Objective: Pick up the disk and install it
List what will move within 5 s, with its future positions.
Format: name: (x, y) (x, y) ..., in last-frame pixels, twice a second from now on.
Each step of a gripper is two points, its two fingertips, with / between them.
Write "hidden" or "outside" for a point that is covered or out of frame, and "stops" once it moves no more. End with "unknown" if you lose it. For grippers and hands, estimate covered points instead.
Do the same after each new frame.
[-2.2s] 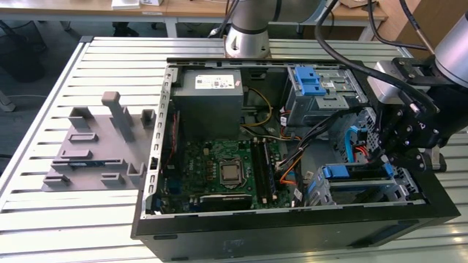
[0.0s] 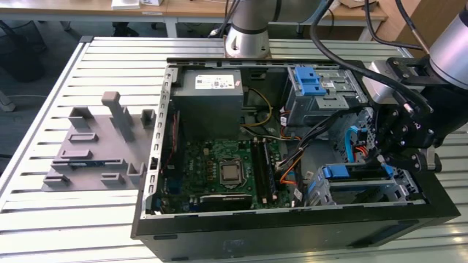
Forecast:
black robot gripper: (365, 159)/(368, 164) (364, 158)/(367, 163) (364, 157)/(367, 162) (363, 156)/(366, 161) (363, 155)/(366, 159) (364, 152)/(367, 157) (365, 150)/(368, 154) (366, 147)/(369, 151) (364, 145)/(367, 149) (361, 142)/(364, 147) (358, 138)/(361, 143)

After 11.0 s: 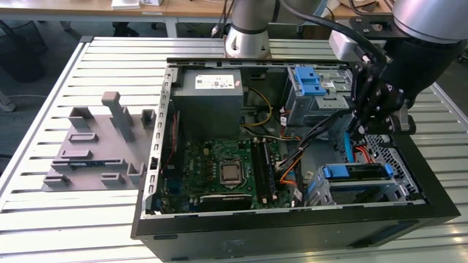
black robot gripper: (348, 135)/(351, 140) (348, 140)/(351, 145) (349, 145)/(352, 150) (349, 149)/(352, 154) (349, 152)/(352, 156) (350, 155)/(353, 159) (350, 157)/(353, 162) (350, 160)/(353, 164) (351, 163)/(354, 167) stops

